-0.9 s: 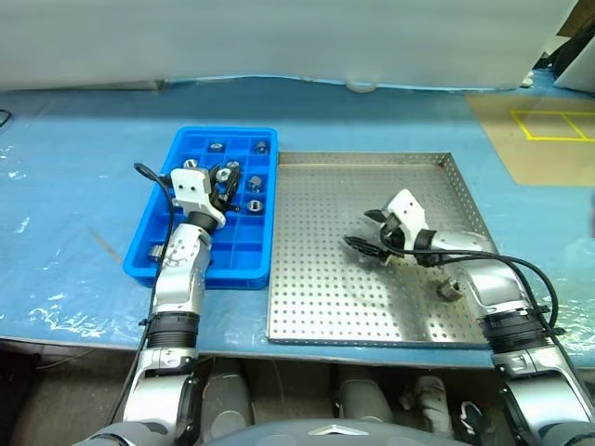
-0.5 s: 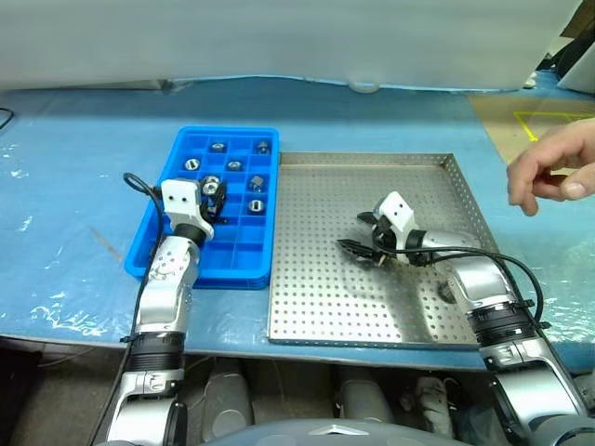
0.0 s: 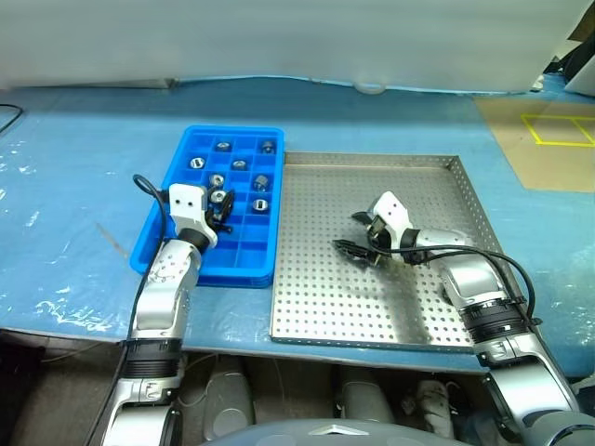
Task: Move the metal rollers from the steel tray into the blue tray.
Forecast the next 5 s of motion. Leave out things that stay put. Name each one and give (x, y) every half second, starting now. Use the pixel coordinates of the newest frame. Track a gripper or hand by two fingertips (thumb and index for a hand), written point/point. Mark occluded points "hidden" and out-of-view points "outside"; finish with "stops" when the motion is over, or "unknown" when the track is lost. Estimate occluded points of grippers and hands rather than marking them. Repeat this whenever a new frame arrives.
metal roller: (218, 196) (230, 202) hidden (222, 203) (218, 205) (218, 205) (218, 205) (239, 199) hidden hidden hidden
metal roller: (454, 294) hidden (458, 295) (447, 288) (444, 281) (446, 277) (382, 227) (290, 212) (251, 232) (250, 244) (236, 250)
metal roller: (260, 205) (263, 205) (265, 204) (254, 206) hidden (263, 155) hidden hidden (447, 284) (449, 284) (430, 274)
left gripper: (211, 189)/(232, 190) (212, 186)/(242, 194) (260, 181)/(285, 194) (321, 214)/(335, 242) (348, 231)/(356, 267) (340, 229)/(351, 264) (299, 187)/(321, 208) (214, 165)/(242, 177) (179, 185)/(210, 196) (207, 215)/(230, 240) (257, 220)/(272, 249)
right gripper: (351, 216)/(332, 242) (353, 218)/(333, 244) (369, 210)/(347, 234) (433, 229)/(403, 249) (455, 258)/(425, 275) (440, 267)/(425, 277) (373, 216)/(361, 227) (278, 202)/(272, 218) (237, 223)/(235, 242) (239, 223)/(235, 249) (307, 213)/(293, 237)
human hand: outside outside outside (400, 141)/(377, 146) (242, 213)/(236, 203) (259, 165)/(257, 148) outside (471, 267)/(449, 233) outside outside outside

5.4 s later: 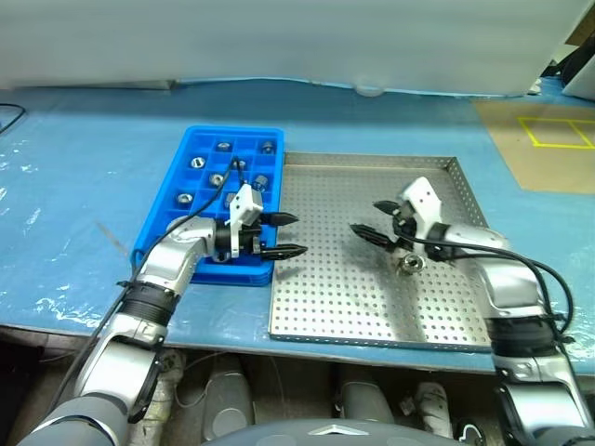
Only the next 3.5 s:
metal roller: (232, 200) (225, 202) hidden hidden (262, 195) (250, 197) hidden hidden
metal roller: (221, 256) (214, 258) (215, 258) (231, 253) (246, 248) (236, 250) (222, 255) (222, 255)
metal roller: (412, 264) (400, 242) (365, 208) (323, 207) (282, 206) (273, 221) (261, 224) (260, 224)
left gripper: (298, 219)/(308, 249) (299, 217)/(308, 247) (278, 214)/(291, 243) (250, 220)/(268, 247) (221, 227)/(244, 252) (254, 210)/(273, 235) (277, 199)/(297, 228) (276, 195)/(297, 223)
right gripper: (373, 203)/(351, 225) (386, 215)/(369, 231) (357, 198)/(344, 210) (313, 198)/(305, 213) (269, 199)/(266, 216) (308, 191)/(294, 214) (363, 175)/(335, 194) (369, 174)/(339, 193)

